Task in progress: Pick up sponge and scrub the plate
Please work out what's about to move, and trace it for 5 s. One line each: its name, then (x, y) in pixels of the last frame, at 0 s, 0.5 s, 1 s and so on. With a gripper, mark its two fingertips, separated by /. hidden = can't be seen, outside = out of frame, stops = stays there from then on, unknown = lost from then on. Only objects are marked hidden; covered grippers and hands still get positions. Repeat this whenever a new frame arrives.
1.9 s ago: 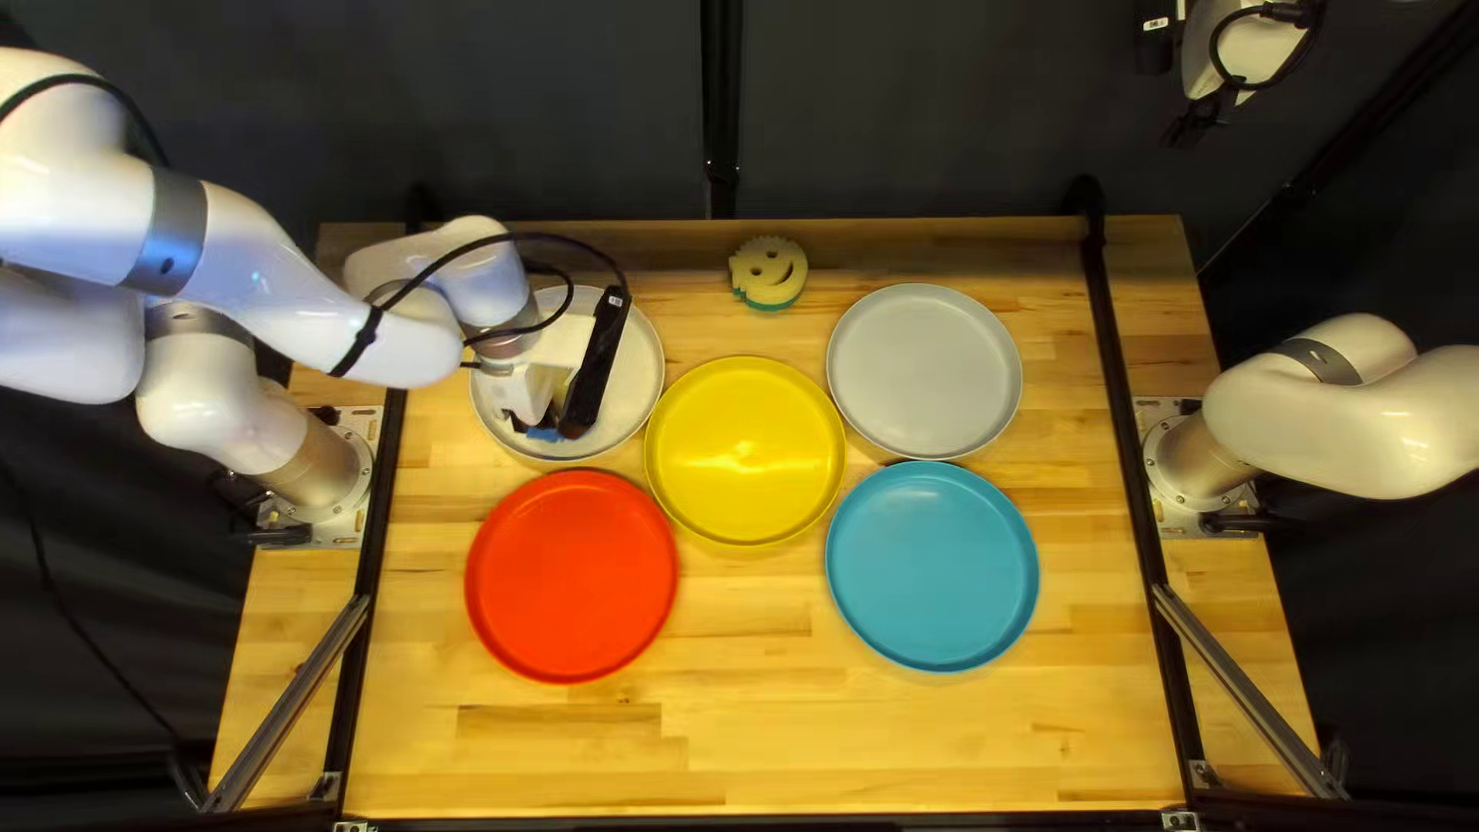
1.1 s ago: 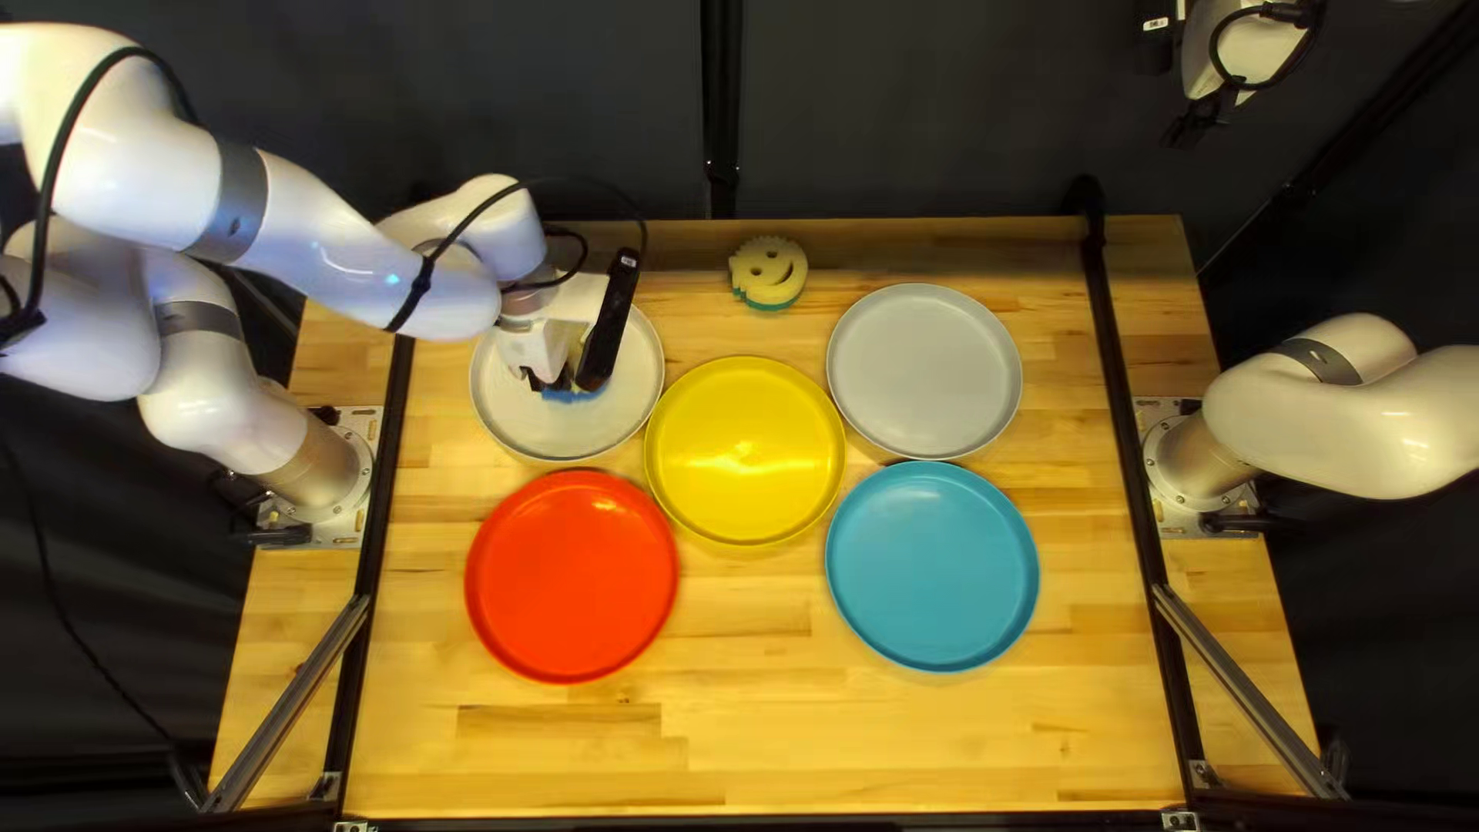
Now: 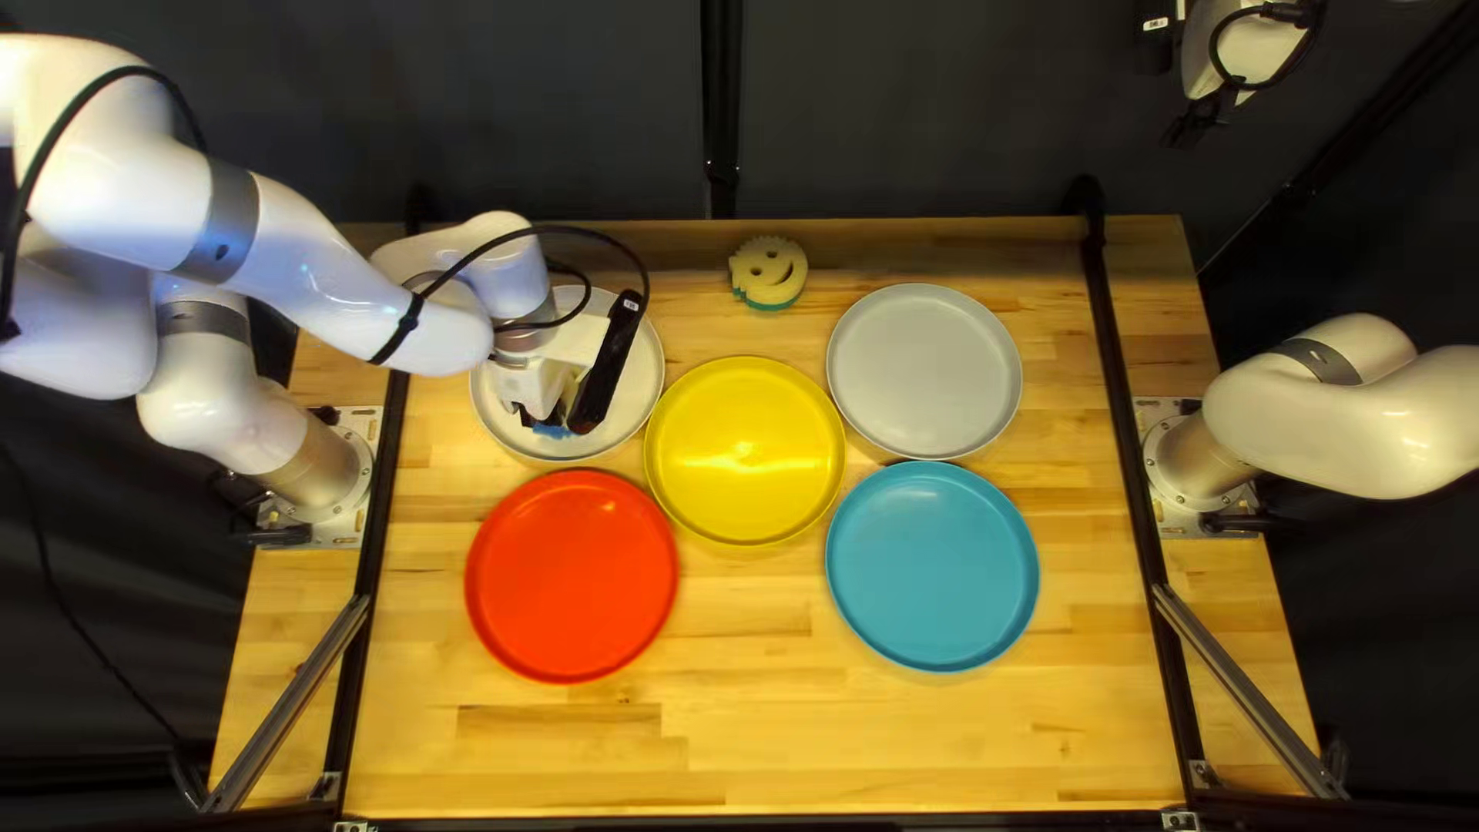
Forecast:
yellow and blue smiley sponge: (559, 398) (597, 362) (603, 395) (651, 437) (697, 454) (704, 457) (707, 466) (709, 454) (708, 428) (719, 462) (726, 471)
robot's left gripper: (551, 415)/(551, 415) (586, 377)/(586, 377) (603, 411)/(603, 411) (644, 453)/(644, 453) (682, 473)/(682, 473) (685, 474)/(685, 474) (689, 480)/(689, 480) (690, 465)/(690, 465) (689, 445)/(689, 445) (702, 484)/(702, 484) (707, 484)/(707, 484)

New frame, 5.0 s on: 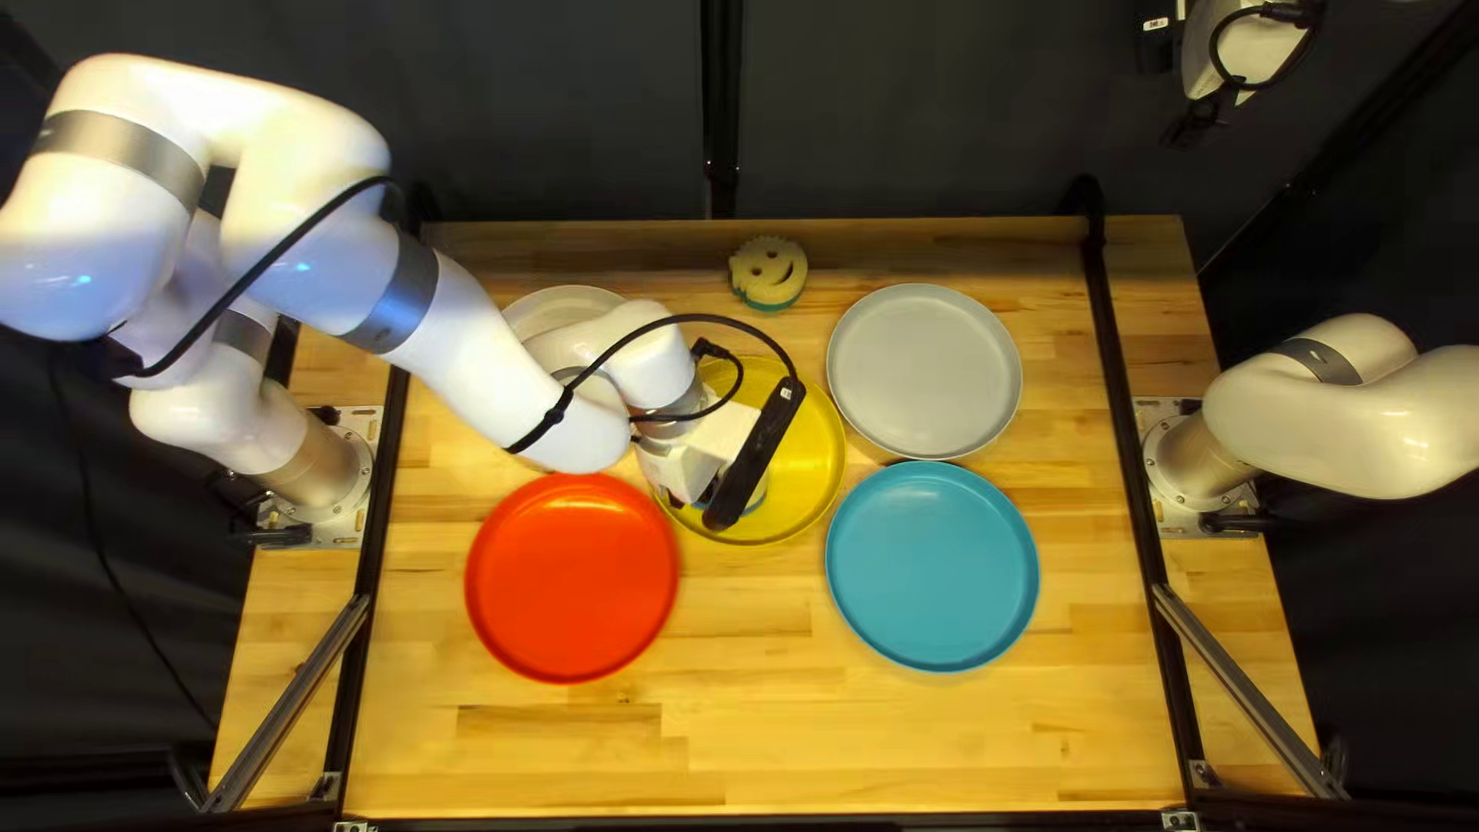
yellow and blue smiley sponge: (726, 476) (732, 418) (728, 462) (741, 471) (751, 421) (755, 438) (758, 455) (770, 444) (773, 446) (760, 483) (771, 465)
robot's left gripper: (707, 489)/(707, 489) (715, 439)/(715, 439) (709, 481)/(709, 481) (721, 487)/(721, 487) (734, 434)/(734, 434) (731, 456)/(731, 456) (728, 491)/(728, 491) (752, 445)/(752, 445) (757, 456)/(757, 456) (737, 503)/(737, 503) (752, 473)/(752, 473)

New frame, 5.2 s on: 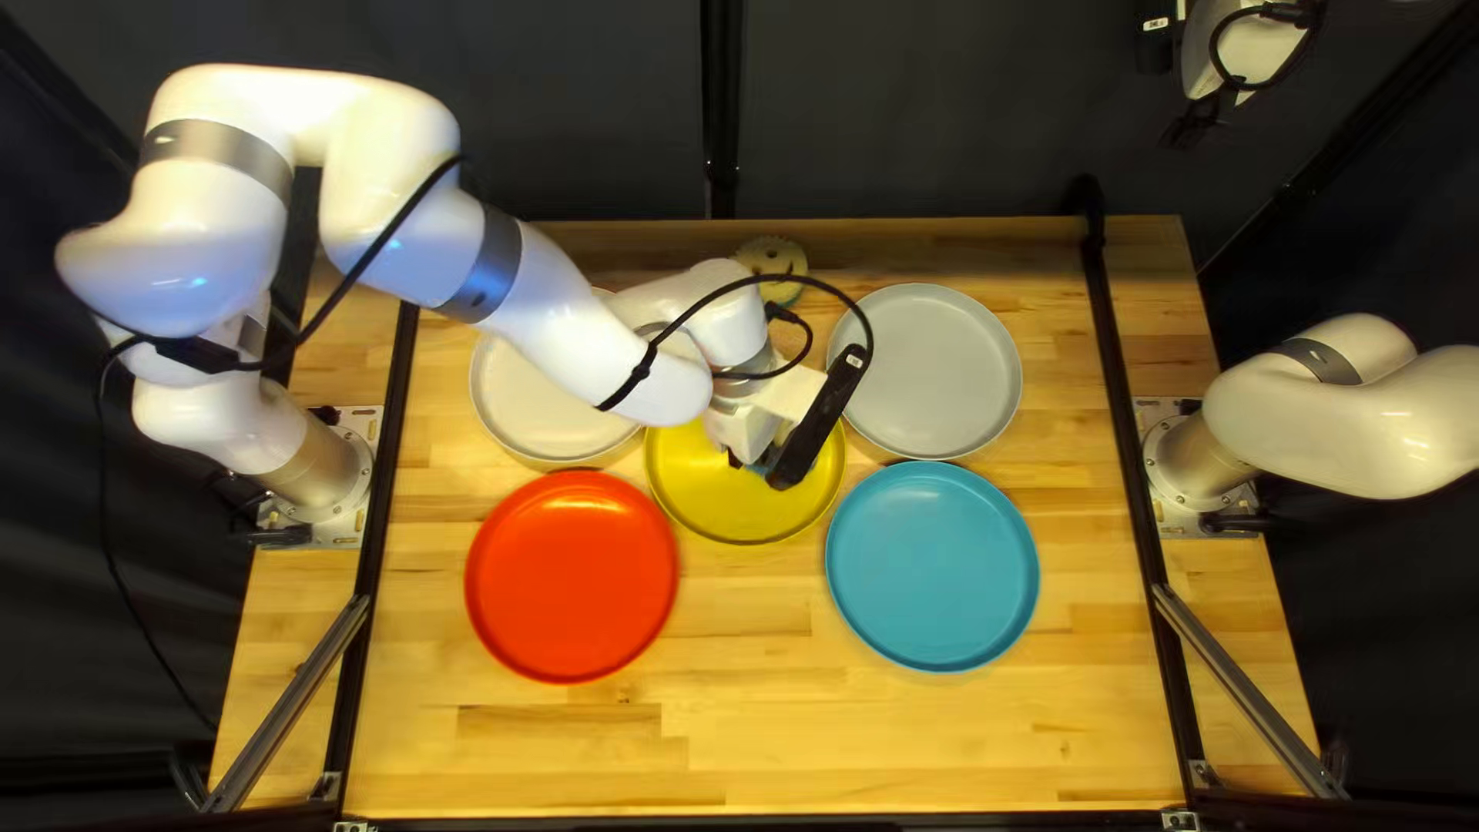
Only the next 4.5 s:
yellow and blue smiley sponge: (781, 446) (771, 461) (758, 552) (762, 638) stops
robot's left gripper: (761, 455)/(761, 455) (754, 477)/(754, 477) (747, 552)/(747, 552) (744, 662)/(744, 662) (765, 628)/(714, 697) (763, 625)/(712, 694) (710, 545)/(663, 620) (613, 409)/(572, 482) (522, 276)/(487, 349) (408, 149)/(377, 224)

